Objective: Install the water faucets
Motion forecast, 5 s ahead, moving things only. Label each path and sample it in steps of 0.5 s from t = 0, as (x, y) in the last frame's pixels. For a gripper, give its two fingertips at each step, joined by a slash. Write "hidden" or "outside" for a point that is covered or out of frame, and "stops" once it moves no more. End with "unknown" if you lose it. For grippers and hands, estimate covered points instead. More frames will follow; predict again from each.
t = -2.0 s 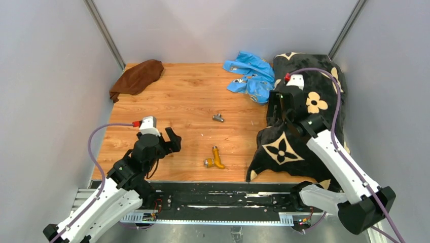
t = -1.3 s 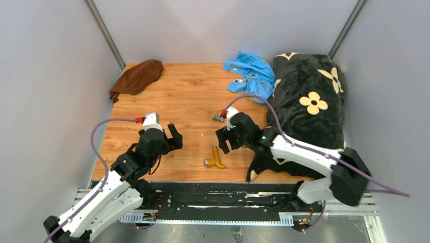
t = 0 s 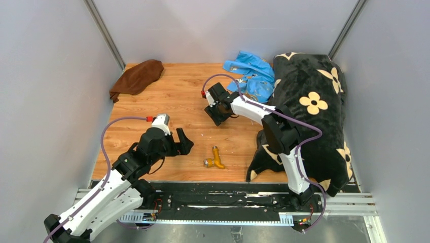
small silver tee fitting: hidden (217, 119) (222, 128) (220, 126) (219, 128) (219, 128) (218, 123) (218, 118) (216, 118) (214, 117) (210, 124)
robot's left gripper: (175, 143)/(192, 142) (180, 141)/(196, 140) (189, 140)/(205, 139) (207, 130)/(214, 122) (214, 130)/(218, 125) (215, 129)/(217, 127) (215, 125)/(216, 123) (215, 117)/(214, 115) (213, 117)/(213, 115) (211, 116)/(211, 114) (203, 124)/(207, 115)
robot's right gripper: (217, 124)/(224, 118) (217, 124)/(219, 122) (224, 134)/(226, 133) (221, 132)/(223, 130) (219, 133)/(220, 131) (219, 134)/(220, 132) (219, 127)/(225, 126) (219, 116)/(218, 121) (216, 118)/(215, 120) (213, 115)/(212, 117) (210, 121)/(210, 123)

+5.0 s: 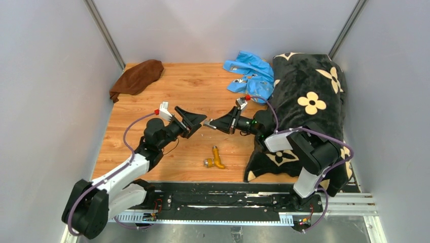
small silver tee fitting: (210, 124) (216, 112) (213, 123) (210, 124) (207, 124) hidden hidden hidden hidden hidden hidden
robot's left gripper: (201, 124)/(205, 115) (163, 116)/(177, 104) (147, 129)/(166, 119) (146, 132)/(166, 123) (148, 133)/(167, 125) (149, 133)/(169, 125) (160, 133)/(179, 126) (153, 131)/(169, 120) (154, 131)/(170, 120) (154, 131)/(170, 120) (163, 138)/(178, 130)
robot's right gripper: (210, 123)/(210, 124) (214, 111)/(217, 111) (212, 125)/(215, 123) (210, 125)/(213, 123) (208, 128)/(214, 123) (205, 125)/(212, 119) (208, 122)/(215, 119) (201, 128)/(209, 127) (198, 127)/(205, 126) (199, 125)/(204, 125) (207, 135)/(210, 134)

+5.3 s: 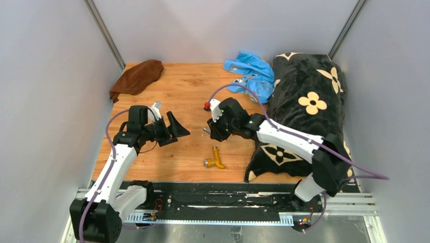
small silver tee fitting: (209, 132) (210, 141) (210, 143) (210, 144) (195, 126) (185, 124) stops
robot's left gripper: (178, 140)/(189, 132) (197, 145)/(205, 139) (205, 148)/(210, 143) (208, 148)/(210, 147) (195, 125)/(197, 125) (182, 125)/(185, 125) (186, 125)/(189, 125) (184, 126)/(192, 126) (180, 120)/(197, 120) (173, 118)/(191, 117) (171, 135)/(188, 132)
robot's right gripper: (211, 136)/(214, 133) (213, 148)/(214, 143) (210, 148)/(211, 144) (211, 150)/(211, 145) (221, 144)/(229, 131) (235, 147)/(248, 139) (235, 150)/(248, 144) (234, 151)/(248, 144) (230, 151)/(242, 146) (215, 151)/(227, 148) (216, 155)/(220, 154)

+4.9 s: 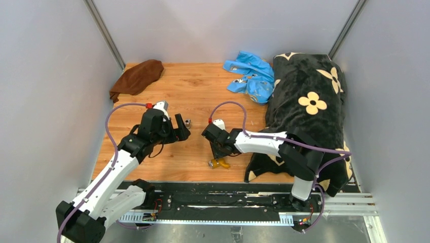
yellow faucet: (218, 160) (225, 163) (227, 166) (226, 167) (225, 168) (225, 164) (226, 158) (227, 156) (228, 154) (228, 152) (228, 150)
robot's left gripper: (171, 135)/(189, 132) (176, 137)/(193, 134) (198, 155)/(208, 151) (208, 158)/(216, 155) (215, 160)/(220, 160) (215, 158)/(218, 158) (215, 149)/(217, 151) (215, 146)/(217, 149) (217, 145)/(218, 148) (218, 143)/(219, 145) (217, 141)/(218, 144)
robot's right gripper: (216, 155)/(221, 153) (221, 156)/(224, 154) (221, 163)/(222, 160) (218, 164)/(219, 160) (217, 165)/(217, 161) (219, 166)/(224, 153) (242, 139)/(247, 137) (237, 143)/(238, 140) (226, 150)/(224, 146) (222, 150)/(219, 148) (220, 148)/(218, 148)

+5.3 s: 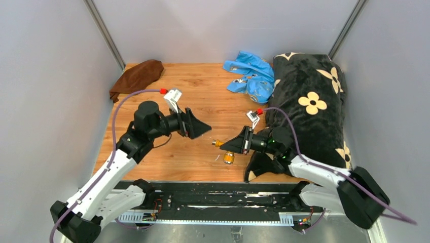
small silver tee fitting: hidden (188, 124) (188, 124) (188, 124) (188, 124) (188, 124) (190, 123) (196, 122) (203, 125) (206, 136) (206, 143)
yellow faucet: (228, 149) (245, 145) (252, 151) (253, 152) (253, 152) (253, 152) (253, 154) (247, 153) (235, 145) (231, 154) (230, 155)
robot's left gripper: (200, 122)/(211, 127) (176, 114)/(195, 116) (180, 119)/(197, 122) (183, 122)/(192, 124) (185, 124)/(192, 125) (185, 124)/(192, 126) (187, 125)/(190, 125) (200, 114)/(203, 114) (204, 124)/(206, 123) (206, 138)/(207, 136) (207, 146)/(207, 144)
robot's right gripper: (220, 146)/(221, 146) (240, 145)/(244, 143) (244, 148)/(248, 147) (245, 149)/(249, 147) (245, 149)/(249, 147) (245, 149)/(249, 148) (245, 151)/(248, 149) (239, 152)/(242, 149) (228, 143)/(230, 138) (226, 154)/(227, 148) (223, 157)/(224, 152)

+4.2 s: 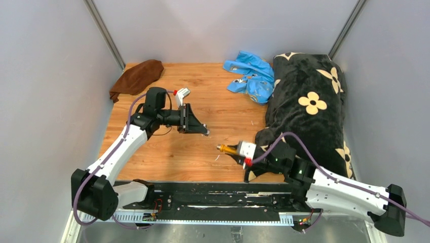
small silver tee fitting: (206, 130) (206, 142) stops
robot's left gripper: (205, 131)/(207, 130) (206, 144)/(207, 142) (207, 148)/(207, 146) (207, 149)/(207, 147) (207, 148)/(207, 146) (207, 148)/(207, 146) (207, 148)/(207, 146) (207, 148)/(207, 147) (207, 148)/(207, 147) (208, 147)/(208, 146) (207, 143)/(208, 144)
robot's right gripper: (225, 151)/(227, 146) (226, 158)/(227, 153) (220, 154)/(221, 150) (218, 152)/(220, 149) stops

